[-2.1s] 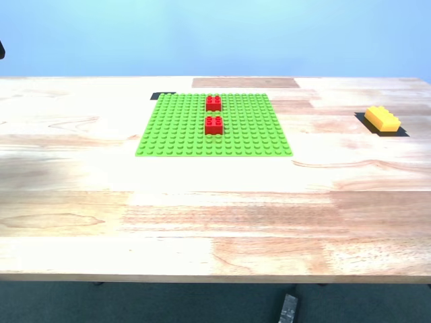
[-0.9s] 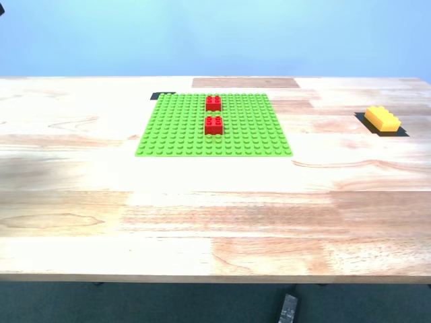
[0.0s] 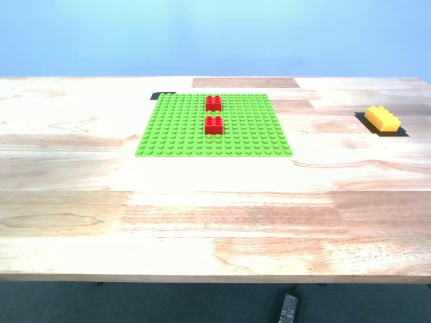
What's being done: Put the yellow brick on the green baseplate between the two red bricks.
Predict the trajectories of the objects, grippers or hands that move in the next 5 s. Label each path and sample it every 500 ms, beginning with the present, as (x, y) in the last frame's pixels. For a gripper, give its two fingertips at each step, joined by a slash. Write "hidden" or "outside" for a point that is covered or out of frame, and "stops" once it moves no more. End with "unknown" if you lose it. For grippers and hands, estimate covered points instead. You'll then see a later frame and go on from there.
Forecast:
yellow brick: (383, 119) (383, 119) (383, 119) (382, 119) (382, 119) (382, 119) (380, 103) (363, 57) (313, 28) (251, 53) (233, 70)
gripper: outside (413, 3)/(430, 2) (389, 45)/(420, 44) (383, 73)/(413, 71) (377, 101)/(405, 97) (370, 129)/(398, 123) (372, 111)/(391, 104) (358, 67)/(373, 59) (313, 41)/(321, 32) (256, 64)/(257, 55) (239, 80)/(239, 72)

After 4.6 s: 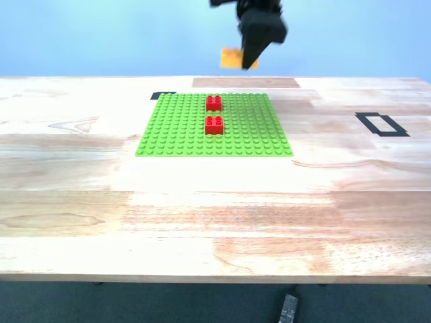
yellow brick: (239, 58) (232, 73) (224, 87) (217, 102) (215, 106) (216, 110) (215, 110) stops
gripper: (245, 69)/(244, 60) (237, 83)/(237, 74) (230, 98)/(230, 89) (222, 112)/(222, 104) (220, 116)/(220, 107) (221, 120)/(221, 111) (220, 120)/(220, 110) (219, 116)/(219, 105) (217, 107)/(217, 97) (214, 96)/(214, 91) (213, 102)/(213, 100)

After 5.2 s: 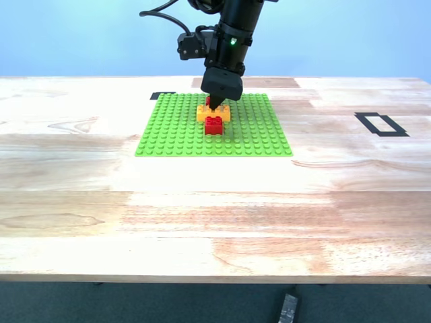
gripper: (212, 110)/(212, 107) (212, 110)/(212, 108) (219, 54)/(219, 51) outside outside outside outside outside outside outside outside

